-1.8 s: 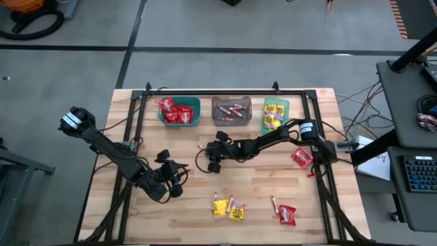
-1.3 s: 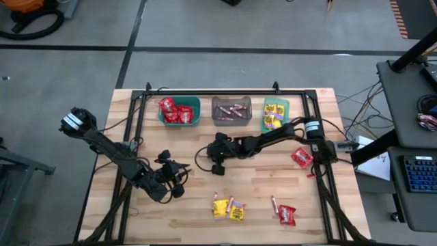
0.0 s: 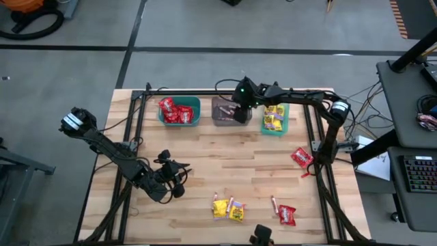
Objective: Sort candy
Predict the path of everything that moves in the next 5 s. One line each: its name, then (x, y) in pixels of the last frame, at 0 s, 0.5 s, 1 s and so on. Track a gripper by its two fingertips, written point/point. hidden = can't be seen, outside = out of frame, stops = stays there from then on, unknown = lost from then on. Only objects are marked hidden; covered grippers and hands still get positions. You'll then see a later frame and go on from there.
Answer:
red candy packet: (302, 157) (302, 157) (302, 157) (302, 157) (302, 157) (302, 157) (297, 157) (288, 157) (283, 157) (283, 157) (247, 164)
robot's right gripper: (234, 109)/(237, 103) (236, 125)/(239, 120) (263, 164)/(266, 158) (288, 158)/(294, 152) (296, 159)/(302, 153) (293, 160)/(297, 156) (293, 157)/(293, 157) (257, 157)/(257, 157) (265, 158)/(265, 158) (286, 153)/(286, 152) (253, 161)/(253, 161)

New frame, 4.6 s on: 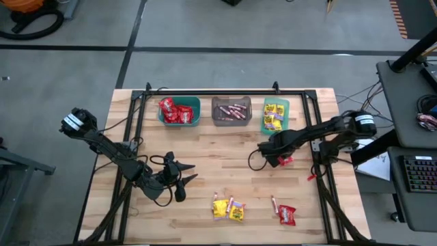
red candy packet: (283, 157) (238, 166) (224, 168) stops
robot's left gripper: (195, 167)/(197, 174) (195, 167)/(198, 174) (196, 167)/(198, 174) (207, 169)/(210, 175) (211, 161)/(216, 168) (213, 161)/(218, 169) (216, 165)/(220, 172) (214, 165)/(217, 172) (214, 164)/(217, 171) (215, 166)/(215, 167) (215, 169)/(215, 169)
robot's right gripper: (285, 152)/(285, 152) (243, 163)/(243, 163) (234, 163)/(234, 163) (234, 167)/(234, 167) (232, 170)/(232, 170) stops

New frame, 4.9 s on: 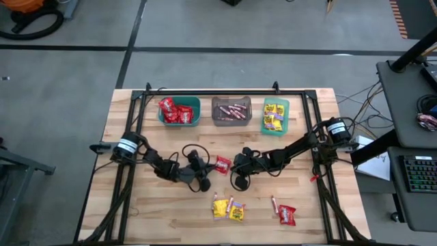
red candy packet: (223, 165) (219, 167) (215, 171) (212, 174) (210, 174) (210, 174) (207, 175) (207, 176) (207, 173) (199, 156) (180, 120)
robot's left gripper: (215, 168)/(215, 168) (215, 169)/(215, 169) (210, 167)/(210, 167) (205, 169)/(205, 169) (199, 170)/(200, 176) (201, 170)/(204, 179) (204, 170)/(208, 178) (204, 171)/(208, 178) (206, 175)/(206, 176) (201, 159)/(201, 159) (178, 121)/(178, 121)
robot's right gripper: (230, 170)/(230, 169) (231, 166)/(231, 166) (231, 165)/(231, 165) (228, 168)/(228, 168) (226, 168)/(226, 168) (223, 170)/(223, 170) (215, 176)/(215, 176) (215, 176)/(215, 176) (217, 176)/(217, 176) (221, 166)/(221, 166) (221, 166)/(221, 166)

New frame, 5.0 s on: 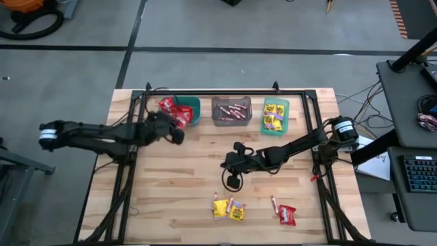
red candy packet: (180, 120) (179, 118) (179, 117) (179, 115) (171, 118) stops
yellow candy packet: (237, 211) (237, 211) (237, 211) (237, 211) (237, 211) (237, 211) (237, 211) (237, 211) (236, 210) (234, 202) (235, 202)
robot's left gripper: (178, 121)/(178, 121) (169, 113)/(171, 114) (170, 113)/(175, 116) (185, 138)/(188, 143) (196, 164)/(198, 170) (201, 179)/(203, 185) (204, 183)/(206, 189) stops
robot's right gripper: (221, 166)/(221, 166) (221, 166)/(221, 166) (221, 166)/(221, 166) (222, 176)/(222, 176) (223, 188)/(223, 188) (232, 200)/(232, 200) (231, 207)/(231, 207) (230, 207)/(228, 201) (229, 205)/(227, 200) (227, 197)/(227, 195) (229, 149)/(229, 147)

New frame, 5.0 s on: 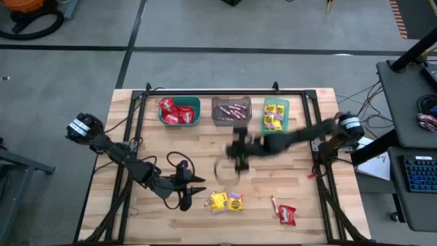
red candy packet: (287, 215) (287, 215) (287, 215) (287, 215) (287, 215) (287, 215) (286, 215) (284, 213) (282, 208) (265, 188) (243, 181)
pink candy roll: (274, 205) (274, 205) (274, 205) (274, 205) (274, 205) (274, 205) (274, 205) (274, 205) (274, 205) (265, 204) (263, 204)
robot's left gripper: (205, 181)/(206, 188) (203, 172)/(204, 179) (201, 174)/(203, 180) (201, 185)/(202, 191) (206, 188)/(206, 194) (206, 188)/(207, 195) (206, 188)/(207, 195) (206, 188)/(207, 195) (207, 183)/(208, 190) (209, 184)/(210, 191) (214, 178)/(215, 186)
robot's right gripper: (229, 149)/(229, 147) (238, 107)/(239, 105) (233, 113)/(236, 107) (241, 154)/(243, 149) (267, 185)/(271, 178) (289, 208)/(292, 200) (292, 215)/(293, 207) (290, 211)/(291, 206) (289, 203)/(289, 203) (273, 185)/(273, 185) (246, 177)/(246, 177)

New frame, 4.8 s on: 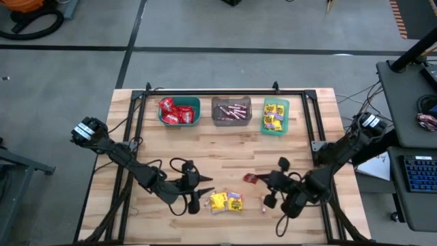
red candy packet: (251, 178) (231, 185) (231, 185) (231, 185) (230, 184) (226, 174) (221, 168) stops
robot's left gripper: (213, 181)/(214, 188) (215, 176)/(217, 186) (216, 182)/(217, 193) (224, 181)/(226, 187) (224, 181)/(225, 182) (219, 176)/(219, 177) (207, 170)/(207, 172) (209, 168)/(212, 176) (214, 168)/(218, 177) (218, 168)/(220, 177) (217, 168)/(218, 173)
robot's right gripper: (259, 177)/(259, 177) (235, 176)/(235, 176) (236, 178)/(236, 178) (237, 185)/(240, 179) (232, 186)/(237, 179) (230, 171)/(231, 169) (223, 164)/(223, 164) (221, 165)/(221, 165) (222, 171)/(222, 171) stops

